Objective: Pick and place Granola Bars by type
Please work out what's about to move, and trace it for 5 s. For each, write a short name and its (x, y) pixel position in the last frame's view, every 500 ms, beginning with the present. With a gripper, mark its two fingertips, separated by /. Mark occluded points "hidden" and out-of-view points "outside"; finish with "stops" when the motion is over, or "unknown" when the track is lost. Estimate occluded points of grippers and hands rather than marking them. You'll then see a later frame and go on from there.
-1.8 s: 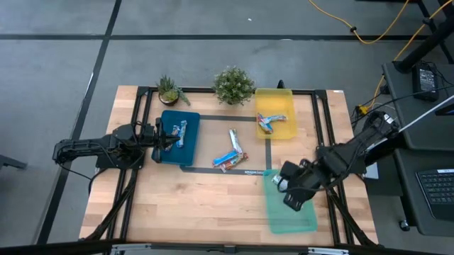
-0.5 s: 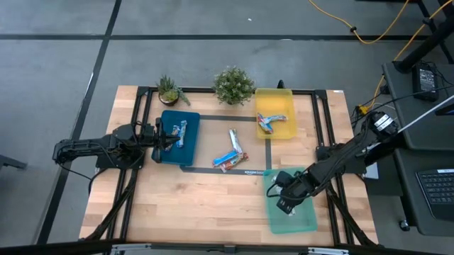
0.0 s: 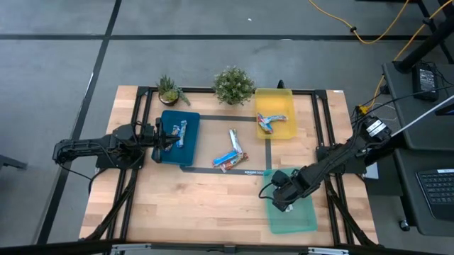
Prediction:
robot's right gripper: (281, 195)/(282, 194) (280, 196)/(284, 191) (267, 168)/(271, 162) (257, 149)/(261, 143) (238, 140)/(242, 136) (227, 138)/(231, 133) (230, 138)/(235, 132) (228, 139)/(237, 130) (228, 142)/(237, 134) (229, 139)/(237, 132) (230, 137)/(235, 133)

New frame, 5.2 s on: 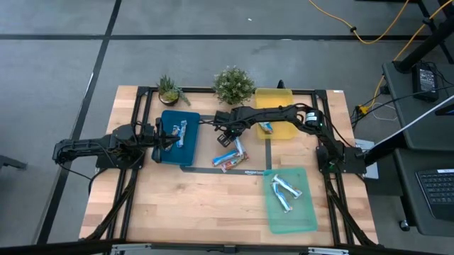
silver and blue granola bar: (237, 142) (239, 139) (245, 127) (265, 142) (287, 169) (294, 189) (297, 202) (293, 207) (289, 214) (285, 216) (283, 215)
robot's right gripper: (231, 137)/(234, 134) (232, 131)/(235, 128) (237, 116)/(241, 113) (251, 131)/(254, 127) (268, 159)/(269, 154) (281, 178)/(284, 173) (286, 187)/(290, 183) (281, 192)/(284, 187) (274, 204)/(278, 199) stops

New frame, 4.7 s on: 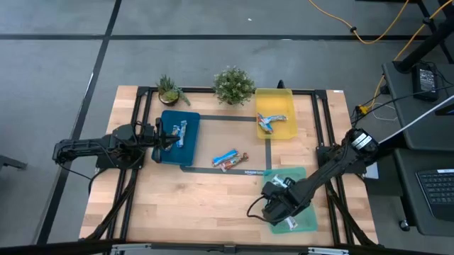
robot's right gripper: (274, 205)/(277, 201) (274, 206)/(276, 202) (274, 204)/(277, 199) (277, 197)/(283, 188) (270, 183)/(273, 173) (257, 159)/(258, 149) (243, 140)/(242, 123) (247, 147)/(242, 131) (246, 149)/(240, 134) (246, 157)/(240, 144) (243, 160)/(238, 146)

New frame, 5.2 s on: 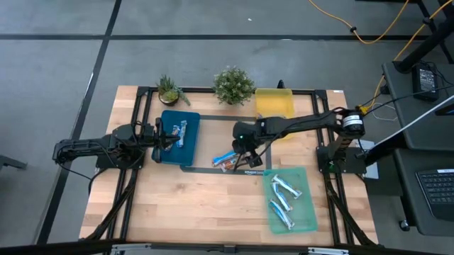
robot's right gripper: (242, 160)/(237, 147) (241, 169)/(236, 156) (239, 171)/(234, 158) (238, 169)/(234, 159) (237, 166)/(235, 159) (238, 163)/(236, 157) (236, 160)/(235, 157) (241, 167)/(239, 159) (237, 166)/(234, 158) (237, 164)/(236, 161) (242, 154)/(241, 153)

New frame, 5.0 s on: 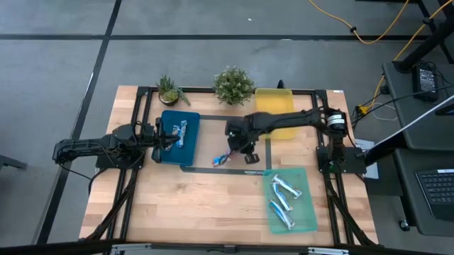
red-brown granola bar: (233, 154) (239, 130) (250, 111) (267, 96) (277, 90) (282, 86) (280, 87) (277, 94) (277, 102) (276, 108) (275, 108)
robot's right gripper: (242, 154)/(241, 153) (242, 132)/(242, 131) (250, 116)/(251, 114) (270, 102)/(270, 101) (278, 98)/(278, 97) (285, 88)/(285, 88) (281, 88)/(282, 87) (277, 96)/(278, 96) (278, 106)/(279, 105) (275, 111)/(276, 111) (274, 110)/(275, 109)

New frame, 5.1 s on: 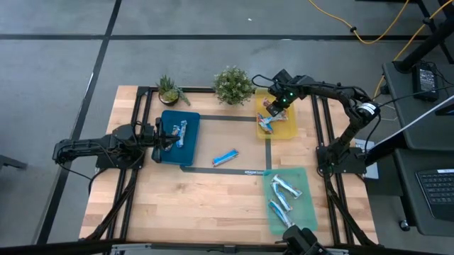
robot's right gripper: (274, 110)/(275, 109) (273, 110)/(275, 109) (273, 107)/(275, 105) (273, 112)/(275, 109) (270, 121)/(271, 118) (265, 126)/(264, 122) (255, 131)/(253, 124) (243, 134)/(239, 123) (238, 143)/(233, 134) (233, 151)/(229, 143) (227, 158)/(222, 148)

